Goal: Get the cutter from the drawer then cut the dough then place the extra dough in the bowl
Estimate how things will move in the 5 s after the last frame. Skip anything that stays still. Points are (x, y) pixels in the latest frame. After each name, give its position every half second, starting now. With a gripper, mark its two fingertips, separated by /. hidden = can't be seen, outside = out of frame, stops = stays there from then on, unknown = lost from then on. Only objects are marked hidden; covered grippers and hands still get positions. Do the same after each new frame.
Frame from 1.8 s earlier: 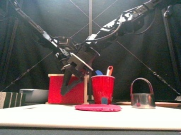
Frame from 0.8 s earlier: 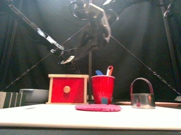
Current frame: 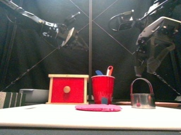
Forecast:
round metal cutter: (143, 96) (143, 96) (130, 84) (107, 86) (98, 89) (97, 89) (97, 90) stops
robot's left gripper: (84, 50)/(88, 48) (73, 41)/(76, 37) (64, 49)/(67, 44) (59, 51)/(60, 45) (55, 55)/(55, 51) (55, 55)/(54, 50) (54, 56)/(54, 52) (54, 57)/(54, 51) (61, 41)/(58, 33) (73, 52)/(70, 44) (79, 68)/(75, 61)
robot's right gripper: (144, 65)/(135, 70) (143, 81)/(134, 83) (135, 79)/(132, 80) (103, 65)/(102, 68) (93, 72)/(93, 74) (96, 72)/(96, 73) (94, 74)/(94, 75) (90, 71)/(91, 76) (100, 53)/(100, 59) (120, 46)/(113, 60) (108, 68)/(103, 78)

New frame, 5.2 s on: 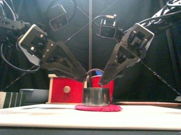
round metal cutter: (96, 91) (96, 91) (97, 90) (98, 90) (97, 91) (97, 91) (98, 91) (98, 92) (98, 94) (99, 94) (99, 95)
robot's left gripper: (79, 73)/(77, 68) (82, 76)/(82, 73) (85, 73)/(85, 69) (79, 76)/(78, 74) (78, 81)/(76, 80) (77, 83)/(76, 82) (78, 84)/(77, 82) (73, 94)/(71, 94) (70, 100)/(67, 99) (69, 102)/(65, 101) (67, 104)/(63, 104)
robot's right gripper: (105, 68)/(101, 78) (107, 63)/(101, 74) (105, 76)/(101, 84) (103, 77)/(100, 84) (104, 79)/(101, 86) (109, 79)/(105, 85) (110, 81)/(108, 84) (115, 86)/(112, 89) (119, 92)/(116, 95) (133, 104)/(129, 106) (135, 106)/(131, 108)

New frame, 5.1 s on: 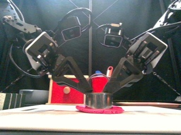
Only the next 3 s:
round metal cutter: (99, 95) (100, 95) (100, 95) (107, 94) (115, 92) (109, 92) (109, 92)
flat pink dough: (100, 109) (101, 110) (101, 111) (103, 110) (105, 108) (112, 109) (112, 109)
robot's left gripper: (66, 105)/(61, 105) (64, 108)/(59, 108) (62, 111)/(56, 111) (68, 104)/(64, 103) (71, 86)/(67, 84) (74, 82)/(71, 78) (77, 83)/(75, 80)
robot's right gripper: (135, 107)/(131, 108) (137, 110)/(132, 111) (141, 113)/(135, 113) (132, 107)/(128, 108) (134, 94)/(125, 98) (115, 71)/(108, 79) (110, 67)/(104, 75)

